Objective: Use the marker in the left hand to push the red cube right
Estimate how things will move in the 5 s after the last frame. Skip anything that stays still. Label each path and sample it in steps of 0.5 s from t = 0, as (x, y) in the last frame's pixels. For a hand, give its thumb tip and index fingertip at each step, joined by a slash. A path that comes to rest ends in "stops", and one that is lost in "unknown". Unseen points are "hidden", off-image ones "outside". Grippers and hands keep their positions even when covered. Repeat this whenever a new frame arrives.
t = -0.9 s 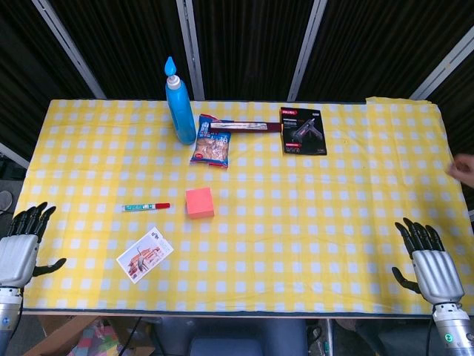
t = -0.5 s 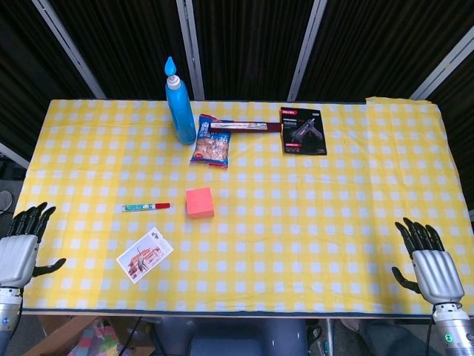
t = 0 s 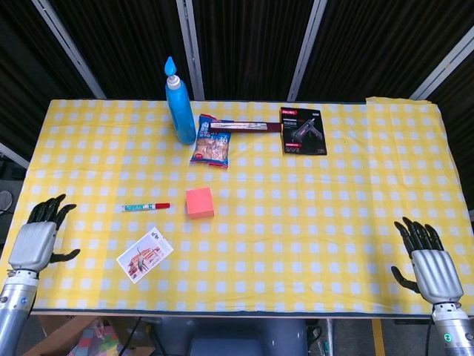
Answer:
marker with red cap: (146, 207) (146, 207) (146, 207) (147, 208) (152, 206) (173, 206) (198, 208) (202, 208) (210, 208) (226, 205) (219, 205)
red cube: (200, 203) (200, 203) (200, 203) (200, 203) (200, 203) (213, 204) (233, 206) (237, 206) (245, 206) (261, 206) (262, 206)
left robot hand: (79, 251)/(76, 205) (112, 224)/(110, 201) (133, 212)/(133, 201) (140, 212)/(141, 204) (145, 210)/(146, 202) (167, 210)/(168, 202) (190, 211)/(192, 203) (194, 211)/(196, 204) (203, 211)/(204, 204) (219, 209)/(220, 202) (213, 208)/(215, 201)

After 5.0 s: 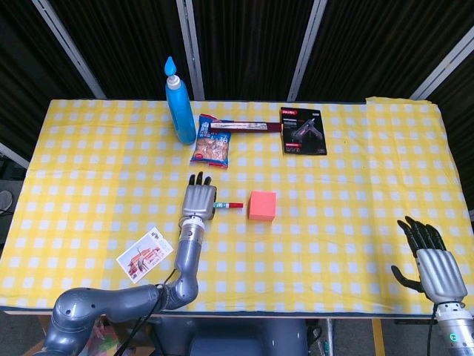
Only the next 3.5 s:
marker with red cap: (219, 205) (236, 206) (249, 207) (236, 204) (186, 198) (142, 201) stops
red cube: (262, 206) (275, 208) (287, 209) stops
left robot hand: (213, 208)/(215, 201) (230, 210)/(231, 202) (242, 211)/(243, 203) (230, 208)/(231, 200) (179, 202)/(180, 195) (135, 205)/(136, 198) (130, 211)/(131, 191) (101, 223)/(94, 176)

